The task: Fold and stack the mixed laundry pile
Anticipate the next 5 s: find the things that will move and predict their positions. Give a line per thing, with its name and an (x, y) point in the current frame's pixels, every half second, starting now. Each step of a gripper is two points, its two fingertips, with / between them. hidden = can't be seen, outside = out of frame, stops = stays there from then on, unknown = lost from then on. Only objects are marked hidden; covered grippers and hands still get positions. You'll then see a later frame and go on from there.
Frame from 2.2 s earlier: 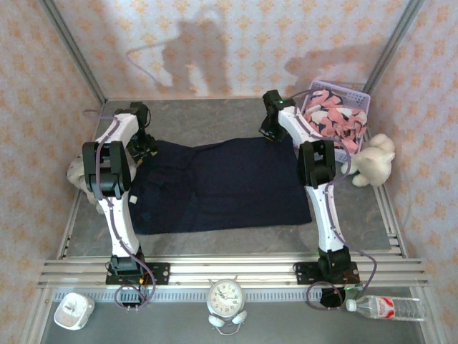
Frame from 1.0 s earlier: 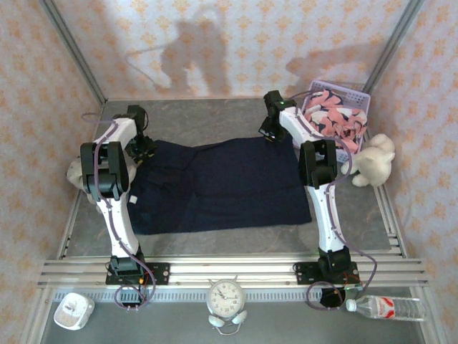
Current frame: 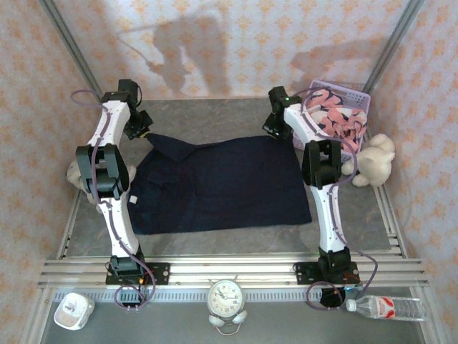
navy blue t-shirt: (218, 186) (218, 184) (218, 186) (218, 186) (217, 190) (217, 195) (216, 197) (216, 197) (229, 196) (247, 194) (247, 194)
robot's left gripper: (143, 133)/(143, 133) (133, 122)/(133, 122) (138, 136)/(138, 136) (138, 142)/(138, 142) (137, 141)/(137, 141) (137, 159)/(137, 159) (130, 193)/(140, 176) (153, 179)/(161, 169) (162, 189)/(172, 180) (158, 174)/(168, 166) (167, 166)/(175, 158)
robot's right gripper: (274, 135)/(274, 135) (282, 122)/(282, 122) (268, 134)/(277, 138) (275, 137)/(276, 137) (279, 136)/(280, 136) (291, 141)/(291, 141) (296, 159)/(309, 165) (272, 168)/(282, 173) (291, 176)/(300, 182) (295, 167)/(305, 173) (264, 170)/(274, 175)

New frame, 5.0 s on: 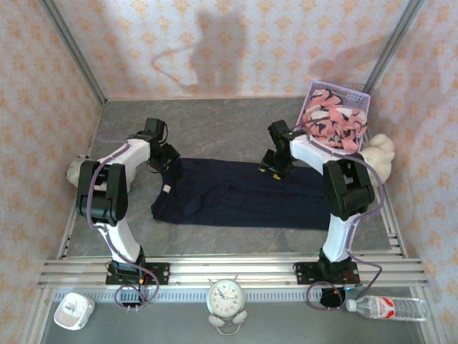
robot's left gripper: (167, 166)/(175, 158) (176, 161)/(177, 160) (166, 160)/(166, 160) (159, 161)/(166, 156) (167, 186)/(173, 182) (171, 211)/(177, 206) (173, 212)/(179, 207) (173, 210)/(178, 207) (171, 209)/(176, 206) (169, 197)/(174, 193) (188, 188)/(192, 185)
robot's right gripper: (264, 170)/(274, 176) (264, 176)/(274, 181) (265, 176)/(274, 181) (261, 172)/(271, 177) (226, 192)/(237, 194) (210, 207)/(218, 209) (210, 204)/(216, 206) (215, 200)/(215, 200) (231, 206)/(232, 206) (246, 191)/(258, 194) (243, 161)/(254, 163)

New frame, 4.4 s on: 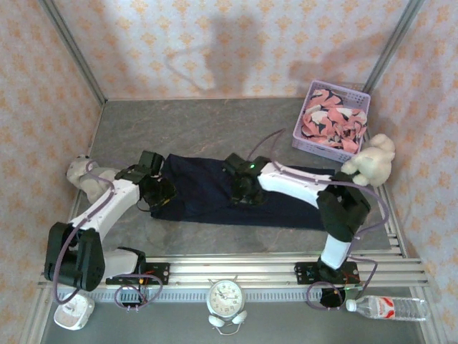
navy blue t-shirt: (245, 192) (245, 192) (244, 193) (248, 189) (252, 185) (256, 181) (242, 179) (237, 178) (238, 178) (225, 176) (225, 176)
robot's left gripper: (168, 198)/(173, 195) (186, 189)/(190, 185) (179, 202)/(183, 199) (176, 191)/(182, 188) (200, 180)/(206, 176) (206, 152)/(210, 149) (218, 124)/(225, 117) (209, 122)/(219, 114) (202, 141)/(213, 135) (210, 132)/(221, 125) (206, 128)/(221, 120)
robot's right gripper: (238, 200)/(250, 202) (248, 164)/(259, 167) (241, 165)/(250, 167) (249, 157)/(258, 161) (265, 161)/(277, 164) (265, 177)/(277, 182) (232, 177)/(243, 182) (249, 164)/(260, 169) (249, 178)/(260, 182) (232, 182)/(243, 187) (240, 188)/(257, 193)

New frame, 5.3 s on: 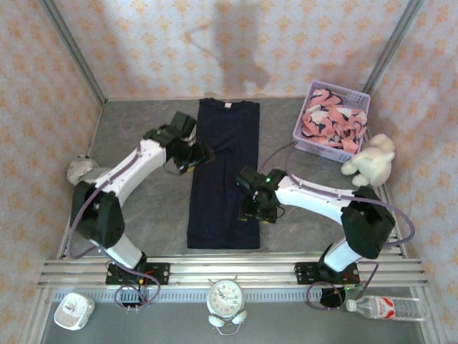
navy blue t-shirt: (225, 176) (225, 176) (227, 176) (226, 174) (227, 154) (226, 150) (225, 148) (222, 158) (219, 169) (217, 172) (216, 171)
robot's left gripper: (194, 165)/(210, 158) (178, 235)/(191, 228) (188, 239)/(194, 236) (197, 237)/(197, 237) (194, 190)/(194, 190) (201, 147)/(203, 145) (194, 153)/(206, 147) (195, 181)/(201, 178) (195, 210)/(203, 208) (179, 215)/(195, 207) (178, 222)/(189, 216)
robot's right gripper: (246, 217)/(264, 219) (249, 238)/(264, 240) (258, 239)/(261, 240) (247, 234)/(247, 234) (246, 198)/(246, 198) (251, 153)/(253, 154) (247, 151)/(257, 156) (246, 180)/(252, 184) (253, 202)/(262, 205) (246, 210)/(259, 215) (248, 213)/(251, 214)

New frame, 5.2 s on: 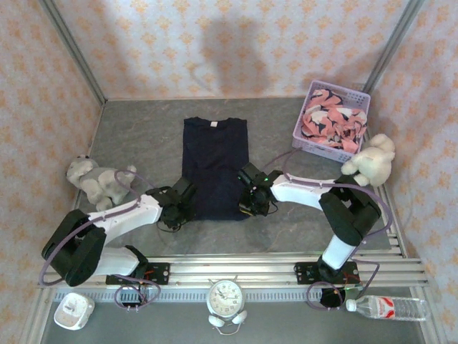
navy blue t-shirt: (215, 171) (215, 171) (215, 175) (214, 170) (214, 163) (215, 158) (215, 160) (221, 177) (223, 189) (225, 187) (225, 185)
robot's left gripper: (181, 221)/(190, 216) (185, 214)/(185, 214) (176, 223)/(176, 223) (174, 187)/(174, 187) (185, 133)/(188, 132) (182, 132)/(194, 125) (198, 168)/(207, 164) (202, 186)/(210, 184) (202, 172)/(210, 172) (199, 172)/(208, 171) (204, 200)/(212, 200)
robot's right gripper: (246, 210)/(247, 211) (247, 209)/(247, 209) (244, 224)/(244, 224) (243, 193)/(244, 193) (240, 138)/(249, 144) (241, 122)/(255, 132) (235, 140)/(246, 144) (252, 171)/(258, 173) (240, 198)/(252, 201) (235, 145)/(246, 148) (237, 149)/(237, 149)

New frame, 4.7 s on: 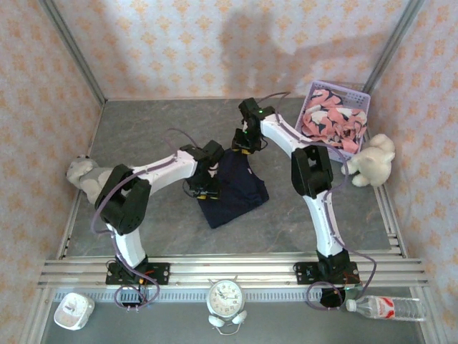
navy blue t-shirt: (226, 186) (225, 183) (223, 183) (223, 183) (223, 181) (224, 181) (224, 181) (224, 181) (224, 182) (214, 173) (181, 152)
robot's left gripper: (205, 196)/(214, 196) (203, 198)/(212, 199) (192, 173)/(204, 171) (191, 177)/(201, 175) (191, 177)/(201, 175) (190, 176)/(204, 173) (199, 171)/(210, 168) (199, 168)/(213, 164) (216, 158)/(231, 159) (218, 173)/(234, 175) (171, 140)/(185, 135)
robot's right gripper: (235, 150)/(242, 152) (235, 142)/(236, 142) (250, 168)/(262, 171) (250, 189)/(258, 191) (267, 173)/(267, 173) (265, 174)/(274, 176) (255, 185)/(256, 185) (275, 189)/(278, 190) (271, 177)/(284, 182) (272, 170)/(292, 179) (290, 147)/(312, 161)

